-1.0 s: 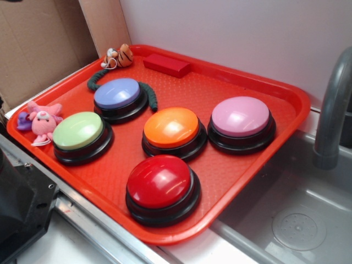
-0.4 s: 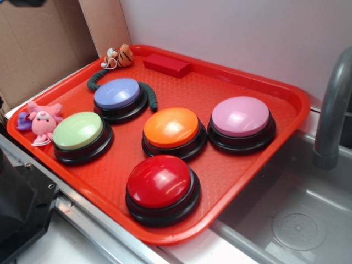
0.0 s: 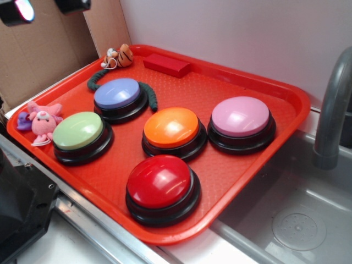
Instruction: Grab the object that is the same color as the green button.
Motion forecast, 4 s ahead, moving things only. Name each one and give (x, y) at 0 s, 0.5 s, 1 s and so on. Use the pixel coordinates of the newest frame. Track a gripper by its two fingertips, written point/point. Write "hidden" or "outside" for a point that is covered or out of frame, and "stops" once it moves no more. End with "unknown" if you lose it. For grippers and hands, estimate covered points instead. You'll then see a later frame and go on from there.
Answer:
dark green rope: (122, 87) (122, 87) (122, 87) (122, 87) (122, 87) (124, 83) (129, 74) (134, 64) (139, 55)
robot's right gripper: (33, 25)/(77, 16) (63, 52)/(102, 39) (76, 71)/(107, 55) (81, 89)/(109, 72) (88, 94)/(112, 80) (93, 91)/(105, 83) (94, 88)/(103, 83) (94, 66)/(103, 62) (113, 21)/(124, 19)

